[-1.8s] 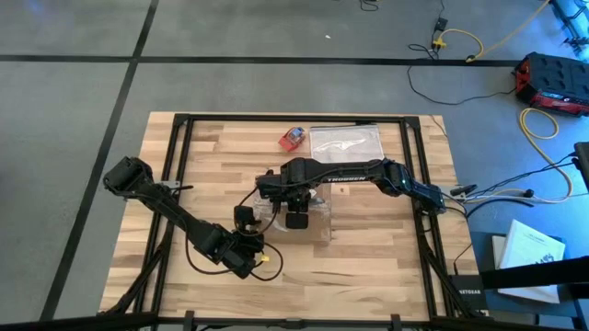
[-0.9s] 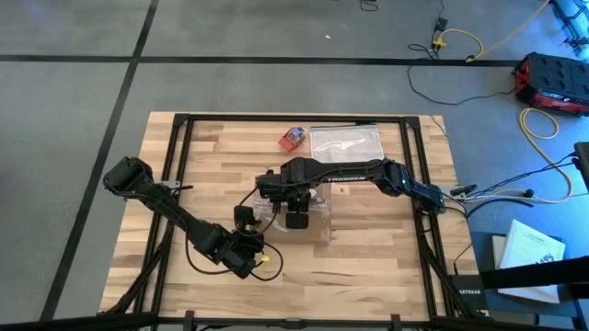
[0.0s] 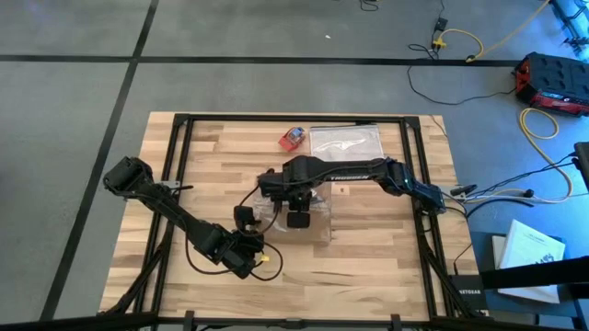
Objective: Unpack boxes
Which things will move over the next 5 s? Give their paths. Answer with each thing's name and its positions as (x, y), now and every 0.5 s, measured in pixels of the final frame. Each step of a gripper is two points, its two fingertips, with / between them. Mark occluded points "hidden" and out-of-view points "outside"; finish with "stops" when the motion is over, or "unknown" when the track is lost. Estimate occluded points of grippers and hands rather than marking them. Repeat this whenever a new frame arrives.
gray utility knife: (292, 195) (293, 195) (294, 193) (295, 191) (302, 195) (308, 198) (311, 201) (311, 200) (309, 199) stops
robot's right gripper: (299, 207)/(299, 203) (299, 205)/(299, 201) (299, 200)/(299, 196) (288, 193)/(288, 189) (303, 200)/(304, 196) (306, 205)/(306, 201) (307, 207)/(307, 203) (304, 204)/(304, 200) stops

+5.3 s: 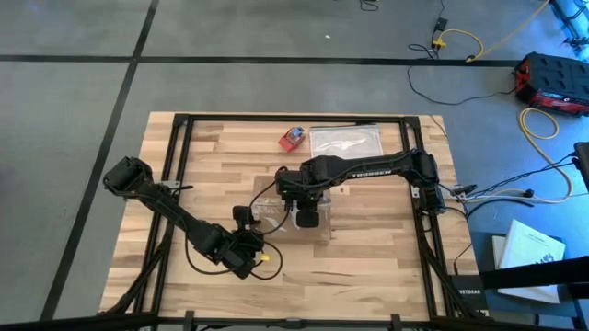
gray utility knife: (306, 201) (308, 201) (311, 201) (314, 201) (318, 200) stops
robot's right gripper: (302, 206)/(302, 202) (303, 206)/(303, 202) (307, 207)/(307, 203) (311, 207)/(311, 203) (315, 206)/(315, 202) (316, 201)/(316, 197) (316, 203)/(315, 199) stops

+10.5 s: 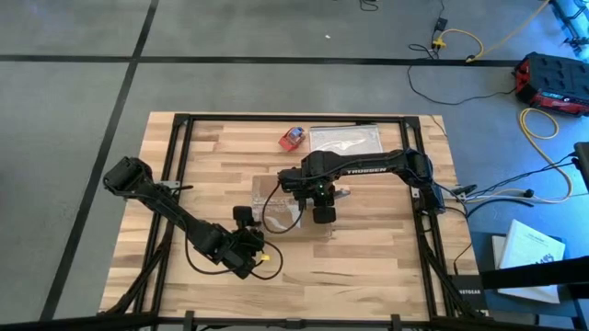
gray utility knife: (326, 196) (326, 196) (326, 196) (326, 196) (326, 195) (324, 194) (320, 193) (334, 193) (345, 193) (339, 192) (335, 192)
robot's right gripper: (325, 202)/(325, 198) (325, 202)/(325, 198) (325, 202)/(325, 198) (325, 202)/(325, 199) (325, 203)/(325, 199) (322, 200)/(321, 196) (311, 198)/(310, 194) (333, 198)/(333, 194) (338, 201)/(338, 197) (336, 201)/(336, 197) (330, 198)/(330, 194)

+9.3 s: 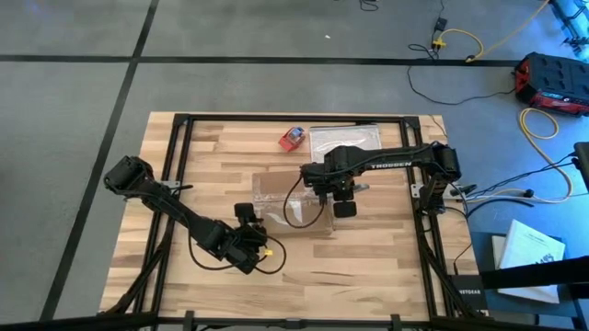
gray utility knife: (346, 190) (350, 190) (353, 189) (355, 188) (351, 188) (352, 192) (350, 191) (350, 194) (351, 198) (352, 202) (348, 202)
robot's left gripper: (263, 221)/(264, 235) (263, 221)/(264, 235) (263, 221)/(264, 235) (263, 221)/(264, 235) (263, 221)/(264, 235) (261, 228)/(261, 243) stops

